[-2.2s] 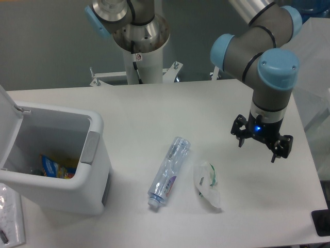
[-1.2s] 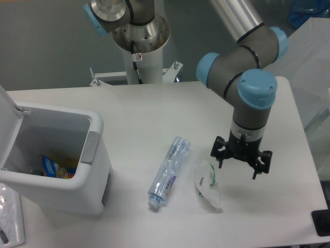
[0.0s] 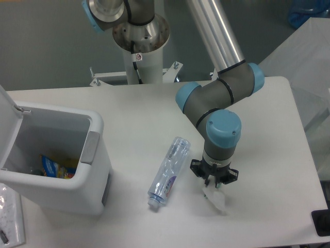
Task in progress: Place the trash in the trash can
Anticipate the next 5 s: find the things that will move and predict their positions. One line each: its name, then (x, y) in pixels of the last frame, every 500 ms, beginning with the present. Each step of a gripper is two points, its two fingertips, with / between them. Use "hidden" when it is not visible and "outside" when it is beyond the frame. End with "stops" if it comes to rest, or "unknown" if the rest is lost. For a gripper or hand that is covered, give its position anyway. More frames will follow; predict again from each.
white and green plastic wrapper: (213, 191) (222, 198) (217, 199) (180, 181) (108, 154) (54, 147) (61, 161) (71, 171) stops
gripper: (211, 183)/(211, 183) (213, 185)/(213, 185) (210, 190)/(210, 190) (170, 168)/(170, 168) (93, 135)/(93, 135) (39, 127)/(37, 126) (60, 134)/(20, 114) (166, 171)/(127, 163) (203, 203)/(169, 201) (194, 214)/(163, 210) (171, 209)/(143, 201)

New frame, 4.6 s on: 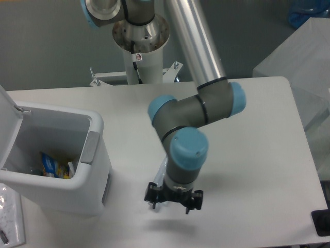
clear plastic bottle: (169, 172) (169, 172) (168, 173) (177, 170) (191, 172) (193, 175) (149, 159) (81, 139) (37, 134) (35, 145) (41, 149)
gripper: (187, 213)/(157, 208) (169, 210)/(141, 202) (159, 203)/(149, 200) (165, 201)/(163, 201) (191, 204)/(189, 203) (198, 207)/(195, 207) (150, 177)/(147, 175) (50, 133)/(47, 130) outside outside (40, 151)/(12, 115)

